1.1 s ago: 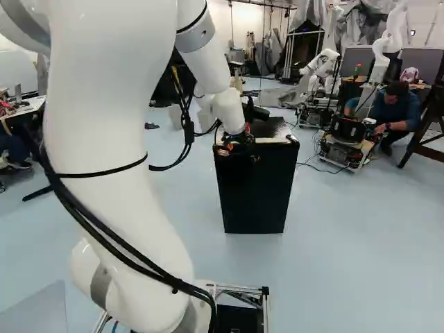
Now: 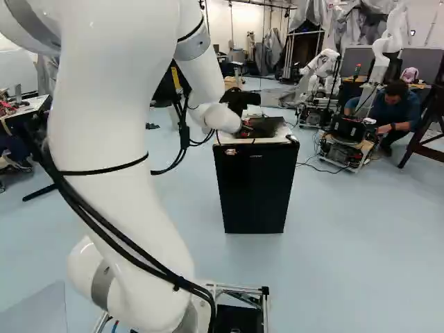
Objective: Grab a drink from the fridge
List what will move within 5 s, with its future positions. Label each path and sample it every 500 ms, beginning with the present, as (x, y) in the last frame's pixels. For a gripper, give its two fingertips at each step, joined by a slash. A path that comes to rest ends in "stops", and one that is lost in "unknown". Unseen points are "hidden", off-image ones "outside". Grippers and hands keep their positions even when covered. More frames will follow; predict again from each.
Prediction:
red drink can: (245, 128) (245, 128) (245, 128) (245, 128) (245, 128) (245, 126) (244, 121) (243, 118) (242, 115) (240, 113) (235, 116)
robot's right gripper: (236, 129)/(261, 133) (234, 124)/(259, 124) (230, 122)/(254, 120) (231, 127)/(255, 126) (233, 126)/(256, 125) (241, 125)/(249, 124) (241, 120)/(249, 120) (240, 114)/(249, 113) (240, 110)/(249, 109) (238, 111)/(247, 110) (233, 114)/(242, 114)

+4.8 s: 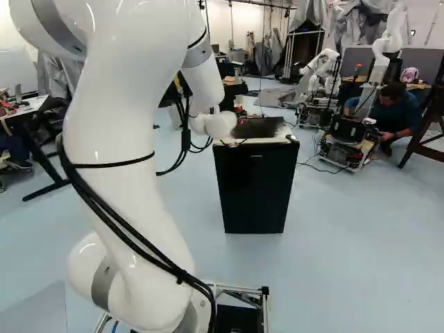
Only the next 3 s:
red drink can: (237, 114) (230, 119) (219, 130) (212, 141) (208, 148) (206, 153) (205, 157)
robot's right gripper: (235, 112)/(244, 112) (228, 118)/(237, 117) (218, 128)/(227, 128) (209, 141)/(220, 141) (205, 151)/(215, 151) (203, 156)/(213, 156) (202, 156)/(213, 156)

